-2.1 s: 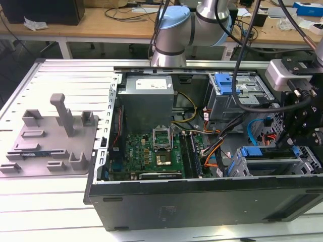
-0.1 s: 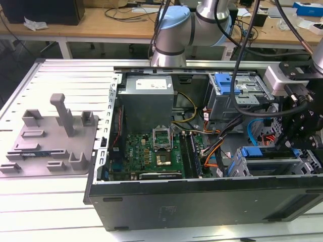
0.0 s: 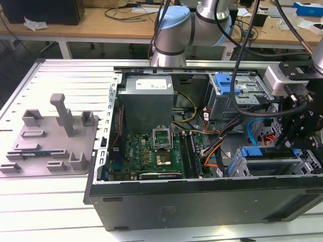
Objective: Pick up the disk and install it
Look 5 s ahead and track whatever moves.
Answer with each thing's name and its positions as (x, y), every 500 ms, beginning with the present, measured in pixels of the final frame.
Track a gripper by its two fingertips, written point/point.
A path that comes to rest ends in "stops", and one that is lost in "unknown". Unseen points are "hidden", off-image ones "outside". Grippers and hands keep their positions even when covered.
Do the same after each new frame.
gripper: (282, 145)/(284, 148) (282, 145)/(283, 148) (286, 137)/(290, 145) (287, 129)/(296, 145) (287, 129)/(296, 145) (287, 129)/(296, 145) (287, 129)/(296, 145) (288, 122)/(298, 138) (285, 104)/(295, 116) (285, 105)/(292, 112) (281, 104)/(288, 111)

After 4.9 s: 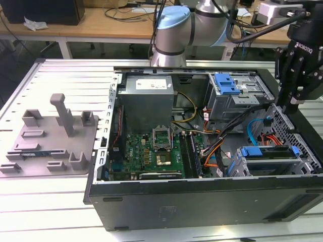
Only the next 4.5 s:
gripper: (282, 104)/(288, 111) (278, 105)/(285, 111) (273, 106)/(280, 113) (270, 110)/(277, 117) (268, 114)/(275, 120) (268, 117)/(275, 123) (268, 118)/(275, 124) (267, 118)/(274, 124) stops

